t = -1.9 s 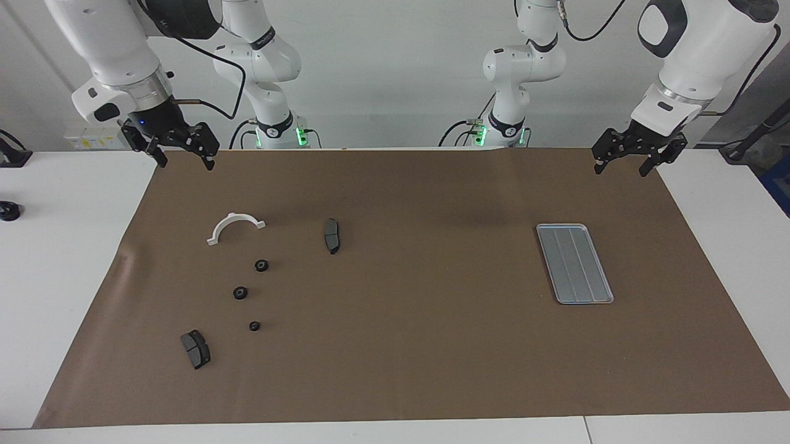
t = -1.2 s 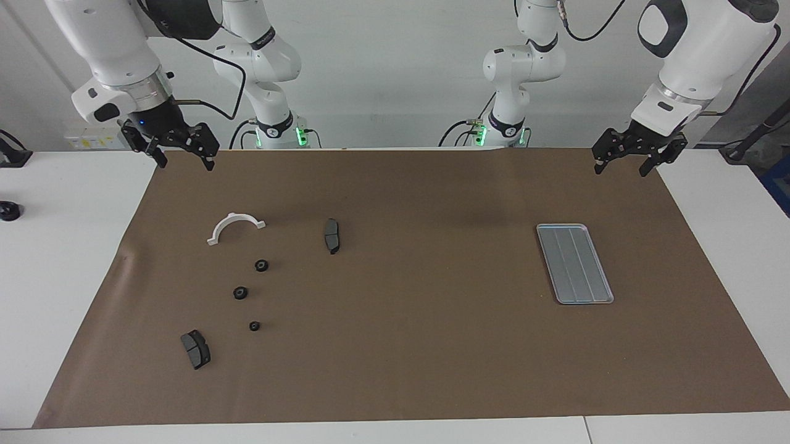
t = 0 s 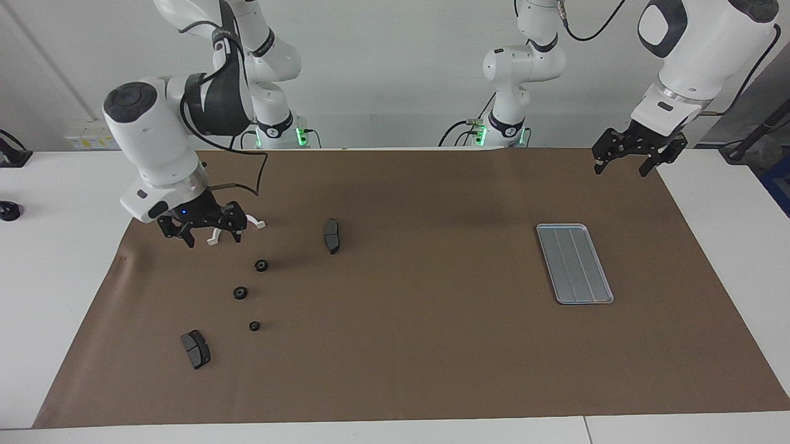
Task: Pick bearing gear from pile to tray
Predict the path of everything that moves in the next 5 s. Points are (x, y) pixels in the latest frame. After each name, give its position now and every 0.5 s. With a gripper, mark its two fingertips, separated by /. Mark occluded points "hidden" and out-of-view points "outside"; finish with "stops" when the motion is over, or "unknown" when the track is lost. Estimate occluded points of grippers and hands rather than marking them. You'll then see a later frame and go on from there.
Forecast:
black bearing gear: (241, 292) (241, 292) (241, 292) (241, 292) (241, 292) (249, 287) (322, 262) (391, 251) (427, 252) (425, 258) (425, 260)
robot's right gripper: (205, 271)/(246, 263) (219, 292)/(255, 280) (217, 296)/(252, 284) (228, 296)/(251, 287) (233, 295)/(247, 289) (235, 294)/(248, 289) (310, 261)/(324, 260) (395, 243)/(409, 243) (421, 254)/(434, 254) (416, 254)/(437, 256) (370, 252)/(406, 257)

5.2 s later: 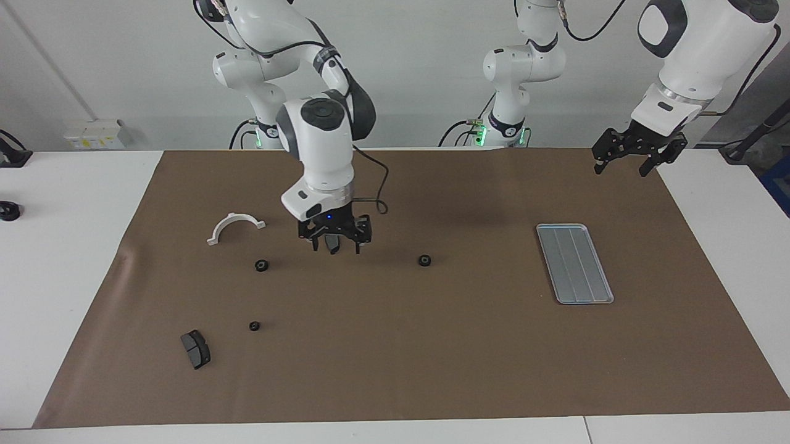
black bearing gear: (425, 260) (425, 260) (425, 260) (425, 260) (425, 260) (425, 260) (425, 260) (428, 260) (453, 264) (516, 270) (575, 277)
black bearing gear: (262, 265) (262, 265) (262, 265) (262, 265) (262, 265) (262, 265) (262, 265) (265, 264) (296, 260) (365, 257) (429, 255)
robot's left gripper: (602, 169)/(644, 171) (566, 180)/(609, 184) (481, 214)/(520, 218) (442, 244)/(478, 246) (420, 262)/(453, 264) (410, 265)/(443, 267) (410, 264)/(439, 265) (421, 261)/(433, 260) (445, 268)/(458, 266) (529, 274)/(542, 272) (572, 278)/(584, 277)
robot's right gripper: (319, 248)/(358, 251) (257, 263)/(294, 255) (245, 268)/(279, 258) (251, 264)/(278, 255) (252, 268)/(272, 262) (251, 270)/(271, 264) (252, 270)/(271, 265) (256, 269)/(268, 266) (287, 258)/(301, 256) (383, 248)/(397, 248) (426, 257)/(438, 258)

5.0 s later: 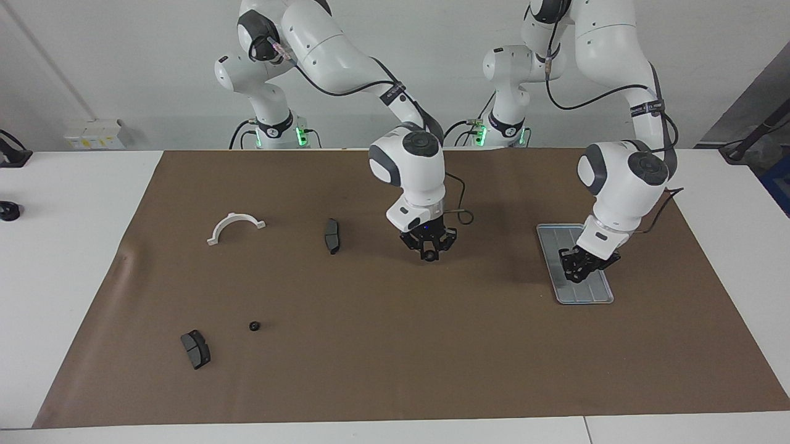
black bearing gear: (430, 255) (429, 257) (428, 258) (428, 258) (428, 258) (428, 258) (428, 258) (428, 258) (428, 258) (429, 258) (450, 257)
small black bearing gear: (254, 326) (254, 326) (254, 326) (254, 326) (254, 326) (254, 326) (254, 326) (254, 326) (254, 326) (258, 324) (296, 298)
robot's left gripper: (572, 277)/(585, 277) (573, 282)/(586, 282) (571, 284)/(585, 285) (566, 276)/(603, 279) (509, 271)/(546, 273) (442, 263)/(476, 263) (420, 261)/(453, 262) (418, 261)/(448, 262) (418, 260)/(444, 262) (423, 262)/(437, 262) (434, 262)/(447, 262)
robot's right gripper: (424, 258)/(437, 258) (421, 258)/(438, 259) (381, 270)/(416, 272) (271, 301)/(311, 296) (233, 322)/(271, 312) (245, 327)/(268, 320) (246, 328)/(263, 323) (246, 327)/(262, 323) (247, 327)/(261, 323) (251, 326)/(260, 323) (291, 295)/(301, 294)

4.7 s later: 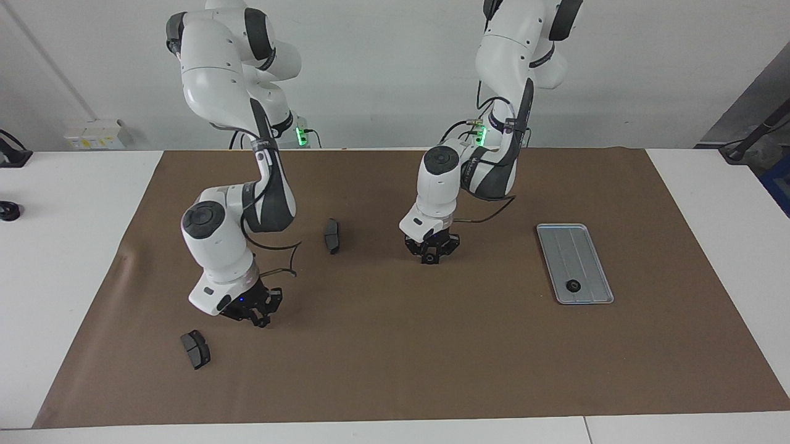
black bearing gear: (430, 258) (465, 257) (530, 257) (577, 255) (578, 250) stops
small black bearing gear: (262, 322) (318, 284) (380, 270) (426, 262) stops
robot's left gripper: (424, 262)/(436, 262) (460, 261)/(473, 260) (551, 260)/(564, 259) (577, 258)/(589, 257) (578, 254)/(590, 253) (573, 250)/(589, 248) (560, 247)/(593, 245) (512, 252)/(541, 252) (448, 260)/(475, 260) (418, 268)/(444, 268) (415, 271)/(439, 271)
robot's right gripper: (257, 322)/(267, 320) (314, 283)/(324, 283) (403, 261)/(412, 261) (421, 262)/(430, 262) (401, 265)/(434, 266) (302, 280)/(342, 284) (226, 243)/(268, 249) (175, 193)/(218, 198) (170, 169)/(213, 174) (174, 166)/(218, 170) (178, 165)/(221, 169)

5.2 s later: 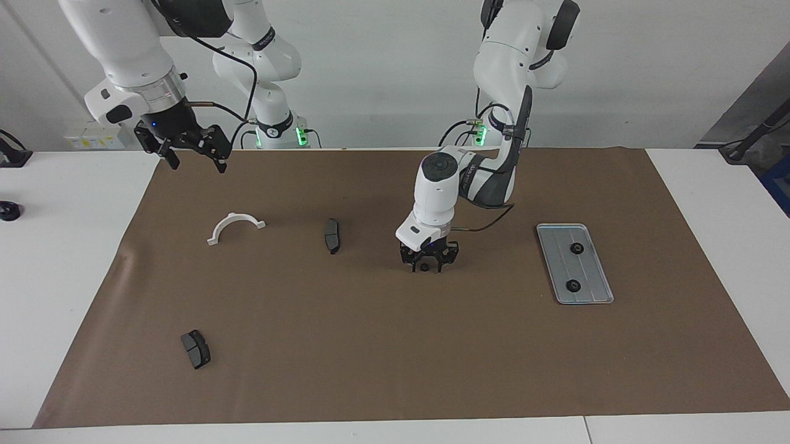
small black bearing gear: (425, 266) (428, 266) (466, 258) (523, 251) (567, 248) (564, 248) (559, 249) stops
robot's left gripper: (415, 271)/(438, 271) (423, 270)/(431, 269) (449, 261)/(458, 259) (531, 252)/(540, 250) (567, 252)/(576, 251) (561, 252)/(569, 251) (556, 253)/(571, 251) (555, 247)/(589, 244) (580, 209)/(620, 207) (599, 182)/(643, 179) (592, 182)/(633, 181)

